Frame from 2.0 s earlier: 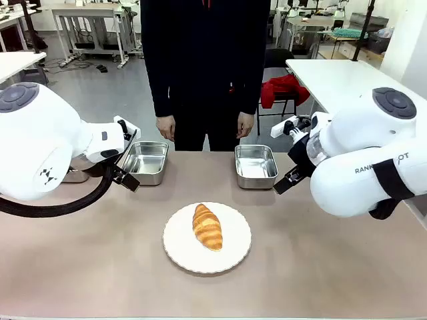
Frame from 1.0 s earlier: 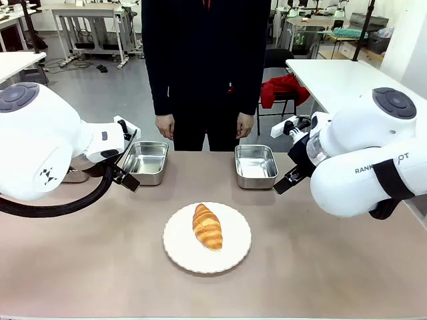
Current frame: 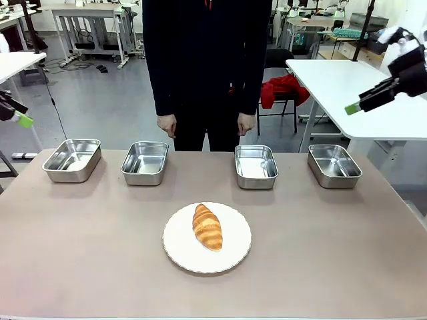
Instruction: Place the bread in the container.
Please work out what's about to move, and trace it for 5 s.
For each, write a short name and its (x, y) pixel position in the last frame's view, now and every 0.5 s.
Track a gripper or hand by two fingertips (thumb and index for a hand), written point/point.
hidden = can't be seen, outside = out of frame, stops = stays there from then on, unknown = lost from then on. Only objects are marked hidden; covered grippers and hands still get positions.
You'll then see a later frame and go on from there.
robot's left gripper: (31, 125)/(27, 112) (33, 126)/(29, 112) outside outside outside outside outside stops
robot's right gripper: (360, 101)/(346, 112) (358, 102)/(344, 113) (394, 91)/(384, 99) (404, 88)/(396, 95) (407, 84)/(399, 90) (410, 83)/(401, 89) (414, 82)/(404, 88) stops

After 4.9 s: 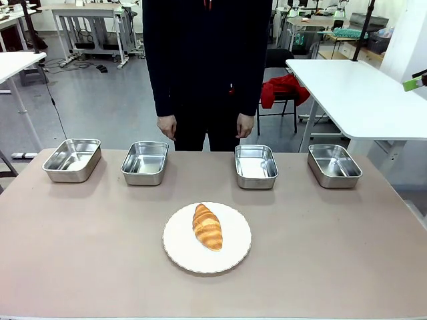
hand on the left: (174, 135)/(174, 140) (173, 135)/(174, 140) (173, 135)/(173, 139) (173, 135)/(173, 139) (173, 135)/(173, 139) (174, 135)/(174, 139) (174, 135)/(174, 139) (154, 134)/(152, 139) (114, 133)/(106, 138) (101, 132)/(89, 139) (102, 132)/(89, 139)
hand on the right: (238, 133)/(236, 137) (238, 133)/(236, 137) (238, 133)/(236, 137) (238, 133)/(236, 137) (238, 133)/(236, 137) (238, 133)/(236, 137) (239, 133)/(237, 137) (239, 133)/(237, 137) (241, 132)/(239, 136) (249, 131)/(247, 135) (265, 129)/(262, 133)

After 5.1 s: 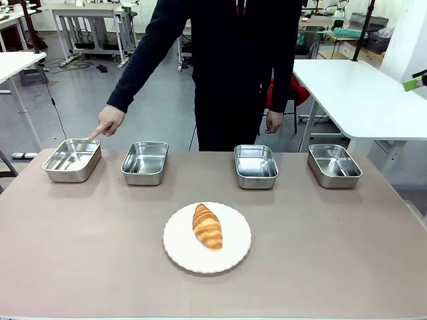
hand on the right: (268, 129)/(266, 133) (260, 130)/(257, 135) (253, 133)/(251, 137) (246, 134)/(244, 138) (239, 135)/(237, 140) (240, 134)/(238, 139) (240, 133)/(238, 137) stops
robot's left gripper: outside outside (14, 72)/(6, 69) (123, 136)/(96, 137) (157, 175)/(127, 176) (153, 166)/(123, 169) (208, 194)/(173, 198) (222, 212)/(187, 219) (225, 222)/(190, 228) (223, 225)/(189, 228) (223, 228)/(190, 230)

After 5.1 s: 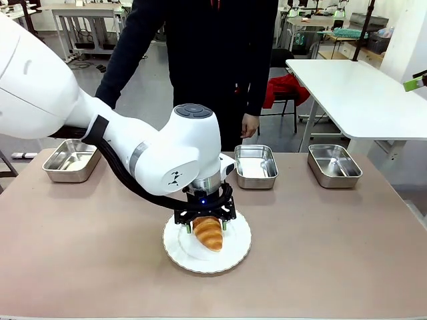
golden croissant: (207, 227) (209, 228) (208, 226) (198, 200) (150, 161) (89, 143) (79, 144) (69, 147) (66, 147) (70, 151) (75, 155)
robot's left gripper: (224, 229)/(191, 231) (220, 230)/(198, 231) (216, 229)/(200, 230) (217, 217)/(202, 218) (162, 154)/(148, 154) (90, 147)/(76, 146) (98, 147)/(85, 145) (79, 152)/(69, 149) (74, 152)/(66, 150) (82, 152)/(67, 149) (83, 150)/(66, 146)

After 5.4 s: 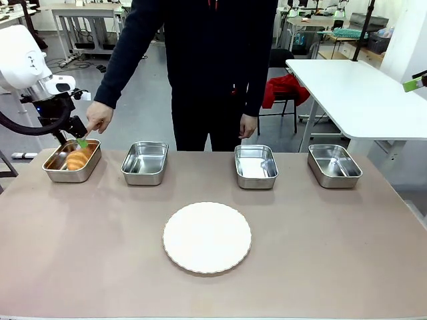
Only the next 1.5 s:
hand on the left: (96, 129)/(84, 138) (121, 129)/(112, 136) (146, 130)/(141, 135) (171, 130)/(169, 133)
robot's left gripper: (83, 148)/(65, 144) (83, 148)/(65, 144) (86, 139)/(67, 137) (79, 134)/(52, 131)

